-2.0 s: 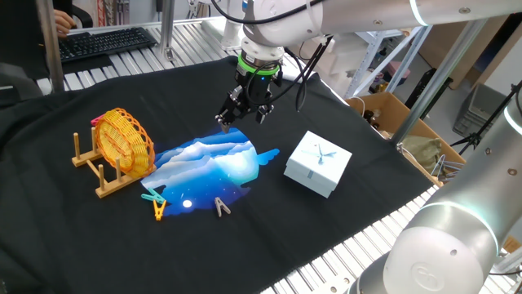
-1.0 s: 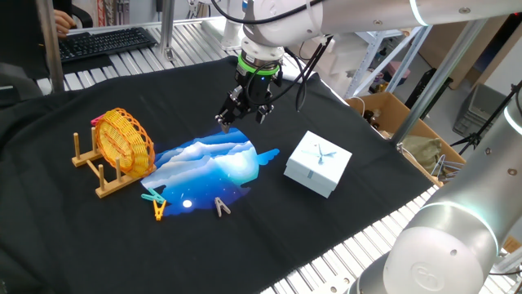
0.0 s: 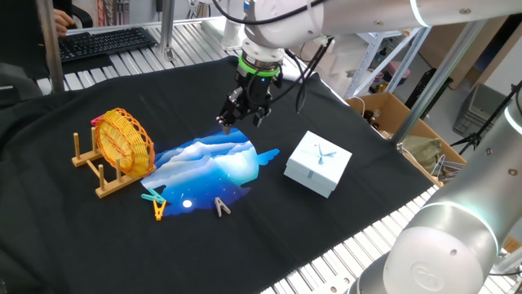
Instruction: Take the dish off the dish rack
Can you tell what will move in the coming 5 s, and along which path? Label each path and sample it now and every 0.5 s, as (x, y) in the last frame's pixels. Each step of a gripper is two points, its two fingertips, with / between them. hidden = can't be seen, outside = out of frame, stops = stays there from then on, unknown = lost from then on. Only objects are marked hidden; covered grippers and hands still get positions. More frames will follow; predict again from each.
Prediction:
gripper: (225, 133)/(255, 125) (231, 135)/(248, 132) (238, 135)/(239, 134) (237, 135)/(237, 135) (236, 135)/(236, 135) (233, 136)/(233, 136) (231, 137)/(231, 137) (217, 136)/(217, 136) (202, 125)/(202, 125) (193, 119)/(193, 119) (183, 115)/(183, 115)

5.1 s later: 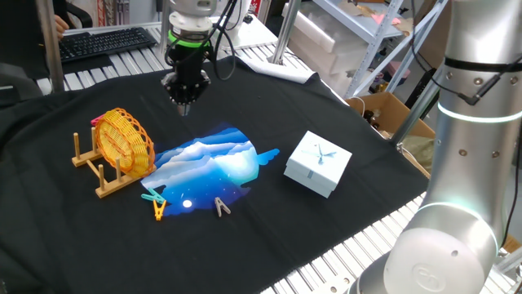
gripper: (182, 115)/(182, 115) (180, 112)/(180, 112) (179, 114)/(179, 114) (178, 113)/(178, 113) (179, 114)/(179, 114) (179, 114)/(179, 114) (175, 114)/(177, 114) (167, 117)/(172, 117) (155, 115)/(159, 115) (146, 115)/(153, 116) (133, 117)/(150, 118)

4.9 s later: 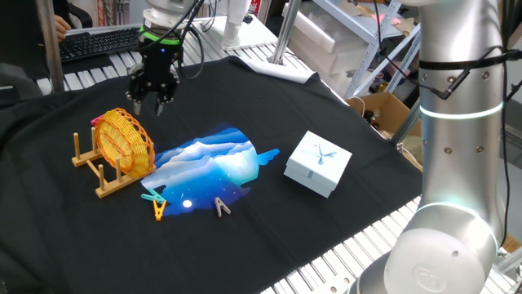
gripper: (141, 115)/(151, 116) (127, 119)/(149, 121) (118, 124)/(143, 126) (118, 127)/(142, 128) (122, 127)/(138, 128) (122, 121)/(139, 123) (117, 117)/(142, 119) (118, 118)/(143, 119) (118, 119)/(143, 118) (113, 121)/(137, 121) (107, 123)/(132, 122)

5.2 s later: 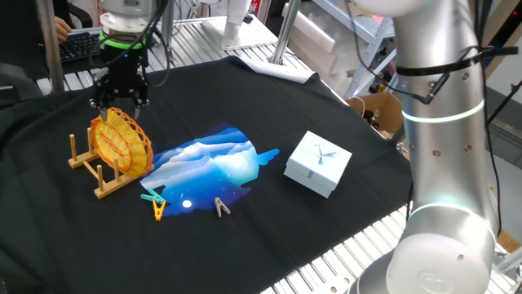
orange wicker dish: (122, 142) (122, 142) (121, 142) (121, 142) (121, 142) (123, 144) (125, 144) (126, 143) (127, 143) (128, 141) (132, 139)
wooden dish rack: (107, 161) (107, 161) (107, 161) (107, 161) (107, 161) (109, 161) (113, 159) (114, 158) (116, 158) (118, 157) (126, 154)
gripper: (107, 121)/(132, 120) (107, 122)/(131, 121) (102, 126)/(126, 124) (103, 130)/(126, 126) (108, 135)/(131, 131) (109, 135)/(128, 131) (114, 135)/(125, 132) (115, 134)/(124, 133) (114, 132)/(124, 131) (116, 132)/(125, 132) (117, 129)/(126, 129)

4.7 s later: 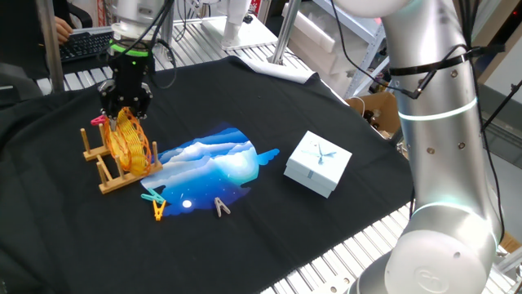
orange wicker dish: (128, 141) (135, 137) (138, 135) (138, 134) (138, 132) (136, 129) (134, 122) (138, 113) (143, 104) (149, 95) (159, 93)
wooden dish rack: (118, 157) (132, 152) (137, 149) (138, 150) (139, 151) (139, 151) (139, 151) (142, 152) (144, 153) stops
gripper: (116, 132)/(125, 132) (117, 128)/(126, 129) (120, 127)/(126, 128) (120, 126)/(126, 127) (120, 124)/(126, 125) (120, 119)/(126, 121) (117, 111)/(123, 114) (113, 103)/(119, 105) (117, 96)/(123, 97) (126, 90)/(133, 90) (140, 85)/(147, 85)

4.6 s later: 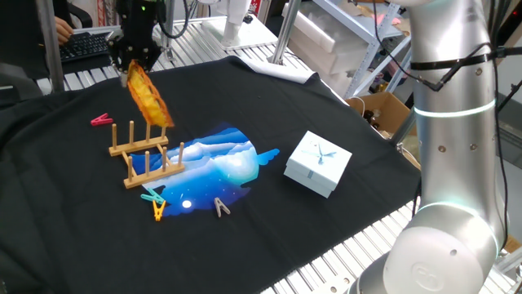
orange wicker dish: (149, 95) (161, 93) (173, 91) (185, 90) (186, 88) (187, 89) (187, 88) (190, 91) (200, 95) (210, 99) (217, 104)
gripper: (130, 88)/(136, 88) (145, 85)/(151, 85) (156, 84)/(161, 83) (165, 85)/(170, 84) (165, 83)/(170, 82) (166, 84)/(171, 83) (165, 83)/(170, 82) (166, 84)/(172, 83) (186, 92)/(190, 91) (194, 96)/(199, 94) (201, 101)/(206, 100)

